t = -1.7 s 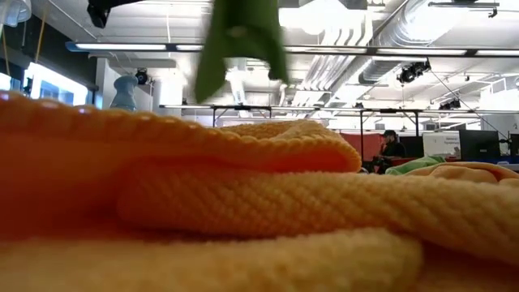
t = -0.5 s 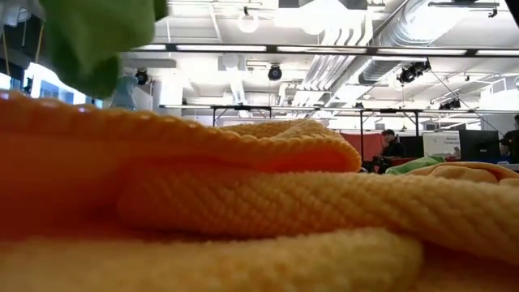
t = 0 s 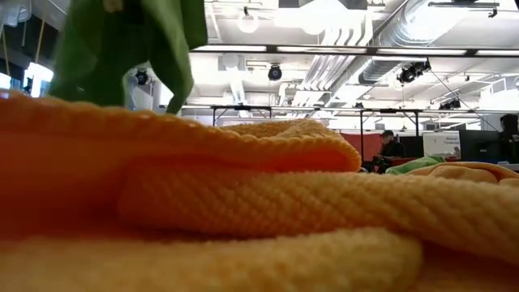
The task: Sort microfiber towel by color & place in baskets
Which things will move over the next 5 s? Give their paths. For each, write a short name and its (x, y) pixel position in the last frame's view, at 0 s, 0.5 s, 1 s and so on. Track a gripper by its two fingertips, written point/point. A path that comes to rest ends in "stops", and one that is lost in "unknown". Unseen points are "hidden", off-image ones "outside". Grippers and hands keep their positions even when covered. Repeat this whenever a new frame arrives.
green microfiber towel: (126, 53) (147, 86) (168, 118) hidden hidden hidden hidden (193, 16) hidden hidden hidden
robot's left gripper: outside outside outside outside (199, 36)/(188, 8) (205, 141)/(190, 128) (206, 138)/(205, 137) outside outside outside outside
robot's right gripper: outside outside outside outside outside outside outside outside outside (394, 23)/(394, 23) (383, 29)/(383, 29)

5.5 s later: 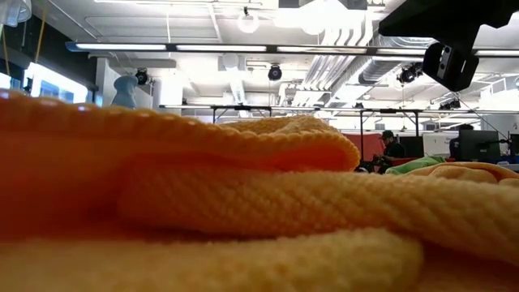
orange microfiber towel: (231, 203) (231, 203) (231, 203) (231, 203) (231, 203) (231, 203) (231, 203) (232, 202) (230, 199) (224, 202) (268, 135)
robot's left gripper: outside outside outside outside outside outside (80, 2)/outside (81, 3)/outside (73, 1)/outside outside (91, 28)/(80, 17)
robot's right gripper: (383, 30)/(383, 30) (379, 35)/(379, 35) (375, 47)/(375, 47) (375, 21)/(375, 21) outside outside (477, 90)/(491, 99) (413, 150)/(455, 175) (428, 256)/(482, 276) (365, 239)/(372, 242) (292, 57)/(292, 58)

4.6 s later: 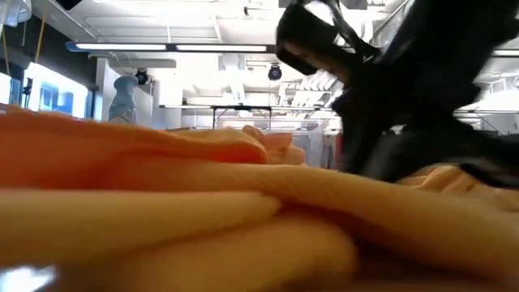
orange microfiber towel: (223, 209) (280, 116) (273, 121) (267, 128) (263, 141) (260, 153) (259, 159) (261, 152) stops
robot's left gripper: outside (95, 40)/(85, 30) (149, 52)/(147, 43) (158, 63)/(159, 56) (157, 72)/(161, 65) (160, 68)/(165, 61) (160, 67)/(164, 60) (160, 68)/(164, 60) (154, 74)/(157, 67) (147, 72)/(148, 63) (92, 121)/(95, 119)
robot's right gripper: (331, 213)/(335, 216) (290, 41)/(290, 41) (291, 9)/(291, 9) (281, 67)/(281, 67) (267, 122)/(267, 122) (266, 140)/(266, 140) (262, 170)/(264, 170) (260, 145)/(269, 148) (282, 98)/(292, 100) (294, 92)/(301, 93) (380, 96)/(382, 96)

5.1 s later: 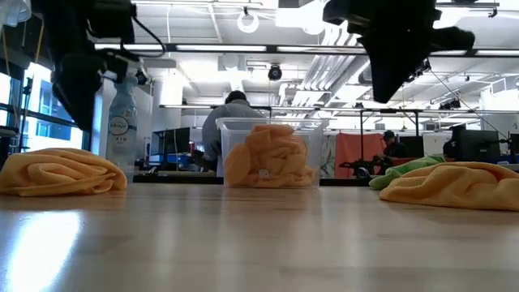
orange microfiber towel: (61, 174) (61, 174) (61, 172) (135, 125) (208, 49) (259, 58) (274, 93) (276, 126) (277, 139) stops
robot's left gripper: (88, 128)/(90, 126) (77, 147)/(78, 147) (73, 155)/(73, 155) (134, 85)/(134, 85) outside (250, 6)/(250, 6) (266, 47)/(266, 47) (268, 111)/(268, 111) (268, 142)/(271, 141) (265, 105)/(271, 101) (266, 79)/(269, 76)
robot's right gripper: (380, 102)/(382, 102) (380, 113)/(381, 113) (388, 108)/(388, 108) (403, 107)/(403, 107) (391, 122)/(391, 122) (384, 117)/(384, 117) (382, 116)/(382, 116) (377, 116)/(377, 116) stops

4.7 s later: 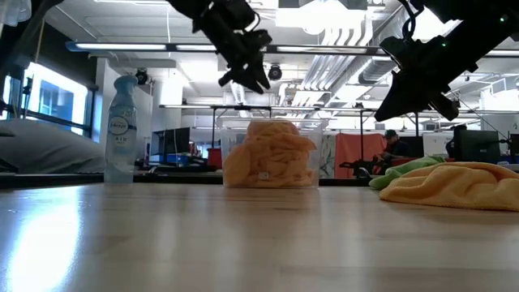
orange microfiber towel: hidden hidden hidden hidden hidden hidden hidden hidden (493, 122) (446, 79) (398, 36)
green microfiber towel: hidden hidden hidden hidden hidden hidden hidden hidden hidden (480, 162) (472, 179)
robot's left gripper: (262, 89)/(268, 85) (278, 69)/(278, 69) (279, 76)/(279, 76) (199, 60)/(199, 60) (169, 42)/(169, 41) stops
robot's right gripper: (375, 119)/(375, 119) (376, 117)/(376, 117) (379, 74)/(379, 74) (403, 64)/(403, 64) (517, 80)/outside outside outside outside outside outside outside

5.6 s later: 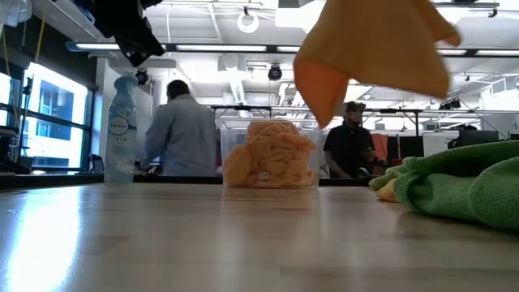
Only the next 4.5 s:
orange microfiber towel: (277, 137) (277, 137) (277, 137) (277, 137) (277, 138) (277, 140) (277, 144) (278, 149) stops
orange microfiber towel: (373, 47) (337, 57) (301, 66) (270, 90) (264, 115) (264, 125) (264, 131) (266, 137) (266, 135) (266, 131)
robot's left gripper: (162, 52)/(162, 52) (175, 66)/(175, 66) (176, 77)/(176, 77) (174, 84)/(174, 84) (173, 86)/(173, 86) (174, 86)/(174, 86) (174, 86)/(174, 86) (173, 86)/(173, 86) (170, 88)/(170, 88) (168, 84)/(168, 84)
robot's right gripper: outside outside outside (259, 38)/(259, 38) (262, 83)/(262, 83) (267, 115)/(267, 115) (253, 139)/(253, 139) (259, 165)/(259, 165) (258, 141)/(263, 143) (273, 102)/(282, 106)

